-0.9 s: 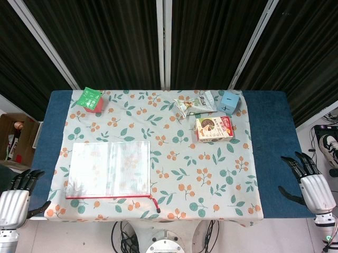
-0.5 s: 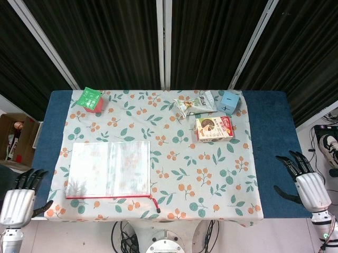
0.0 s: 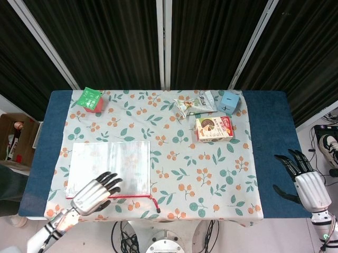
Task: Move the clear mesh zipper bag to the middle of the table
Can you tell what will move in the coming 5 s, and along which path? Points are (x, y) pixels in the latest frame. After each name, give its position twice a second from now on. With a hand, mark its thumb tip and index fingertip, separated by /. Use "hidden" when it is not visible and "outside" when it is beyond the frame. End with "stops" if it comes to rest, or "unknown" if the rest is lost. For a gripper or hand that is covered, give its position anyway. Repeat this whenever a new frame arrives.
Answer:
left robot hand: (110, 201)/(120, 190) (143, 205)/(152, 196) (152, 204)/(159, 197) (151, 203)/(155, 198) (150, 202)/(153, 199) (149, 198)/(151, 195) (139, 187)/(142, 183) (134, 181)/(135, 176) (133, 180)/(134, 174) stops
right robot hand: (273, 185)/(274, 155) (276, 185)/(278, 155) (277, 185)/(279, 154) (276, 184)/(279, 154) (276, 185)/(278, 155) (267, 182)/(266, 152) (222, 174)/(209, 147) (180, 172)/(158, 149) (152, 173)/(132, 154) (138, 173)/(124, 160) (133, 172)/(127, 164)

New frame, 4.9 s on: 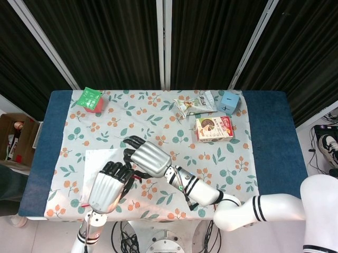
clear mesh bag with red zipper: (108, 168) (109, 167) (112, 165) (119, 161) (124, 159) (133, 156) (142, 153) (146, 152) (152, 151) (160, 154) (170, 162)
left robot hand: (133, 179)/(133, 174) (132, 178)/(131, 173) (127, 176)/(127, 171) (127, 175)/(126, 170) (126, 175)/(125, 171) (122, 177)/(122, 172) (122, 180)/(123, 175) (123, 182)/(124, 177) (120, 183)/(121, 168) (105, 175)/(103, 148) (83, 165)/(77, 136)
right robot hand: (134, 172)/(127, 164) (132, 169)/(128, 164) (131, 165)/(128, 163) (132, 161)/(130, 159) (136, 155)/(134, 153) (143, 149)/(141, 147) (152, 146)/(151, 144) (157, 145)/(155, 142) (161, 148)/(159, 146) (174, 164)/(166, 153) (199, 181)/(182, 155)

